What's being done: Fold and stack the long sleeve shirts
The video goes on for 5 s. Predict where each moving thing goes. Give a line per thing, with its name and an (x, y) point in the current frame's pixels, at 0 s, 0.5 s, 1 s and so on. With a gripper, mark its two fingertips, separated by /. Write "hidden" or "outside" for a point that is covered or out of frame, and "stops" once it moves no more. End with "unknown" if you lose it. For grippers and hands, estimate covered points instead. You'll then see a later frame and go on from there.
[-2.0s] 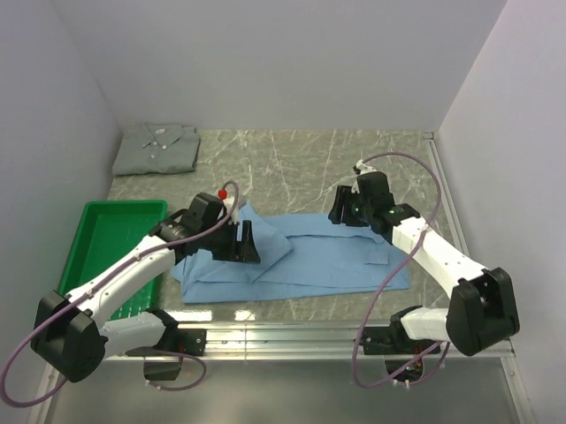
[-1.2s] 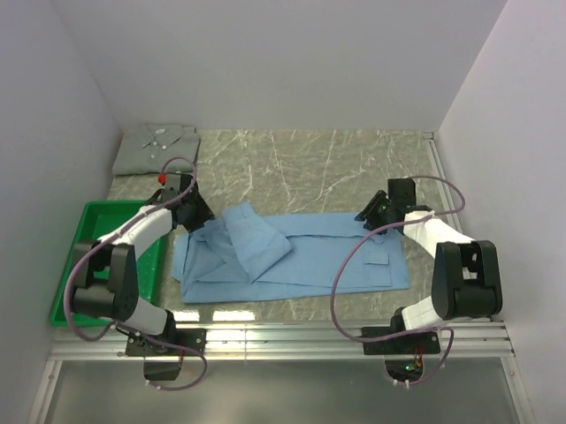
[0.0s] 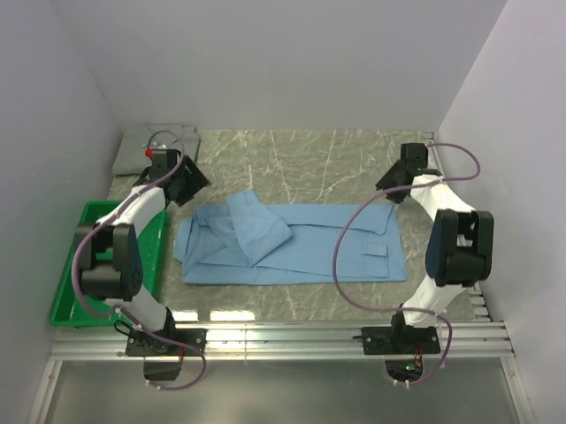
robot's left gripper: (194, 196)/(210, 184) (218, 206)/(232, 198) (230, 209)/(241, 203) (231, 211)/(240, 205) (238, 206)/(238, 206) (254, 194)/(254, 194) (263, 206)/(263, 206) (266, 213)/(266, 213) (267, 209)/(267, 210) (226, 181)/(251, 188) (205, 199)/(225, 191)
robot's right gripper: (378, 189)/(386, 196) (334, 192)/(356, 199) (332, 201)/(354, 206) (332, 201)/(354, 206) (333, 202)/(354, 206) (311, 204)/(331, 200) (294, 205)/(310, 190) (280, 200)/(287, 183) (278, 210)/(278, 210) (285, 244)/(285, 244) (286, 295)/(286, 295)

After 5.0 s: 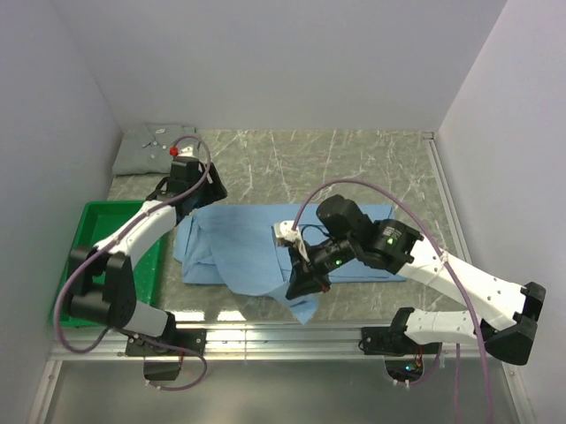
robot's left gripper: (205, 199)/(225, 191) (208, 216)/(227, 207) (201, 203)/(222, 195) (195, 201)/(217, 195) (196, 204)/(218, 199) (198, 207)/(220, 202) (200, 210)/(222, 205) (212, 213)/(234, 210) (226, 215)/(245, 208) (232, 228)/(236, 225) (231, 222)/(234, 219)
robot's right gripper: (286, 295)/(286, 295) (281, 312)/(281, 312) (296, 236)/(296, 236) (341, 226)/(341, 226) (352, 228)/(352, 228) (359, 225)/(359, 225) (361, 216)/(361, 216) (362, 208)/(376, 214) (285, 211)/(295, 213) (244, 237)/(249, 238) (261, 252)/(266, 254)

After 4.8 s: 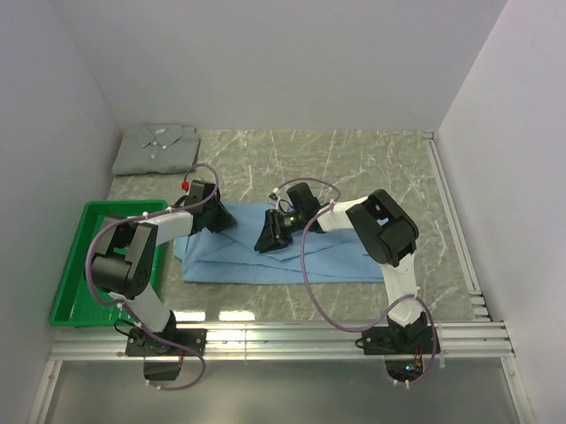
light blue long sleeve shirt: (290, 244) (290, 243) (290, 243) (289, 243) (286, 242) (286, 243) (286, 243) (289, 239) (294, 239) (300, 240) (302, 240)
robot's left gripper: (230, 224)/(234, 221) (229, 220)/(234, 215) (224, 209)/(236, 201) (227, 236)/(235, 231) (217, 237)/(226, 229) (211, 242)/(222, 233) (201, 246)/(217, 229) (207, 243)/(223, 228) (224, 202)/(242, 192) (249, 171)/(269, 168) (225, 160)/(247, 149)
robot's right gripper: (256, 249)/(260, 251) (274, 262)/(278, 263) (274, 247)/(278, 247) (265, 245)/(270, 247) (282, 244)/(288, 245) (313, 238)/(320, 240) (320, 235)/(335, 232) (309, 266)/(324, 258) (292, 281)/(305, 273) (255, 272)/(267, 263) (307, 249)/(322, 243)

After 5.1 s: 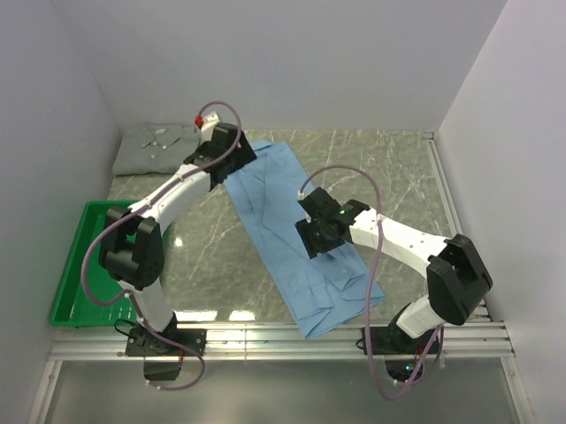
light blue long sleeve shirt: (302, 240) (297, 236) (286, 232) (282, 229) (279, 227) (279, 227) (279, 227) (279, 227) (279, 227) (277, 215) (276, 200)
robot's left gripper: (229, 167)/(250, 155) (251, 209)/(271, 201) (249, 186)/(270, 180) (230, 169)/(254, 160) (206, 200)/(232, 189) (213, 275)/(234, 262) (225, 299)/(244, 288) (232, 310)/(246, 304) (245, 311)/(246, 310) (246, 301)/(246, 301) (243, 250)/(243, 250)
robot's right gripper: (310, 255)/(326, 248) (309, 276)/(324, 269) (277, 277)/(291, 270) (281, 256)/(297, 248) (314, 233)/(339, 228) (312, 257)/(333, 260) (315, 286)/(333, 291) (316, 291)/(331, 295) (320, 296)/(323, 297) (323, 292)/(323, 292) (315, 247)/(315, 247)

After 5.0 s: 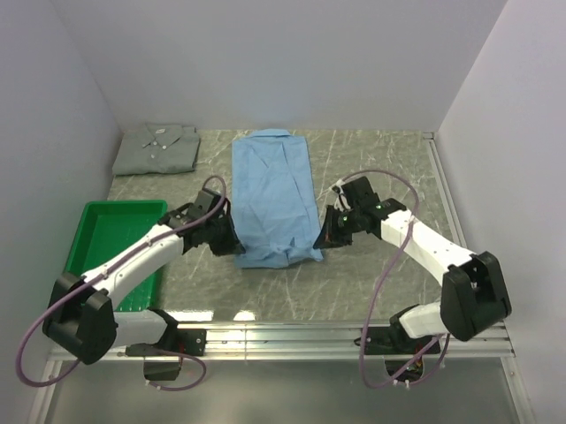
light blue long sleeve shirt: (276, 200) (275, 191) (274, 187) stops
robot's left gripper: (243, 250)/(243, 250) (240, 201)/(240, 201) (241, 200)/(241, 200) (241, 197)/(242, 197) (242, 195)/(243, 194) (240, 194)/(241, 194) (231, 195)/(245, 187) (228, 188)/(243, 177) (235, 229)/(240, 226) (224, 219)/(237, 210) (231, 192)/(244, 188)
robot's right gripper: (315, 247)/(315, 247) (304, 203)/(304, 203) (305, 203)/(305, 203) (305, 199)/(305, 199) (303, 174)/(320, 178) (266, 216)/(277, 218) (268, 227)/(277, 230) (272, 214)/(282, 216) (296, 224)/(300, 226) (300, 219)/(307, 221) (303, 208)/(313, 208)

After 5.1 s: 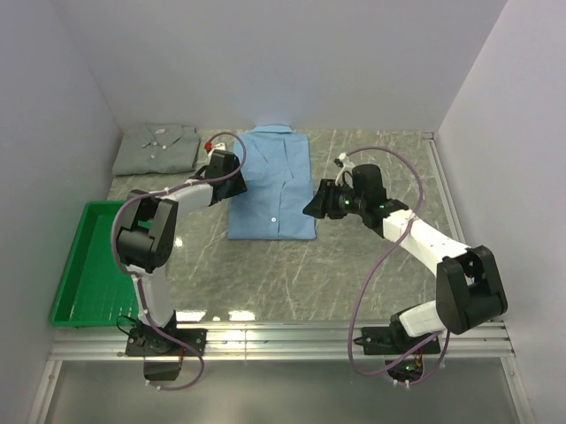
robot's left gripper: (232, 191)/(243, 187) (235, 184)/(235, 184) (231, 190)/(241, 186) (234, 192)/(244, 188) (237, 192)/(244, 189) (241, 188)/(241, 188) (235, 193)/(235, 193) (232, 193)/(232, 193) (231, 192)/(231, 192) (230, 190)/(230, 190) (217, 191)/(232, 182)
robot's right gripper: (304, 210)/(314, 210) (304, 213)/(314, 213) (307, 188)/(318, 191) (304, 188)/(312, 191) (305, 189)/(305, 189) (304, 186)/(304, 186) (300, 183)/(305, 184) (289, 162)/(298, 164) (264, 191)/(270, 196) (297, 177)/(301, 184) (302, 164)/(307, 169)

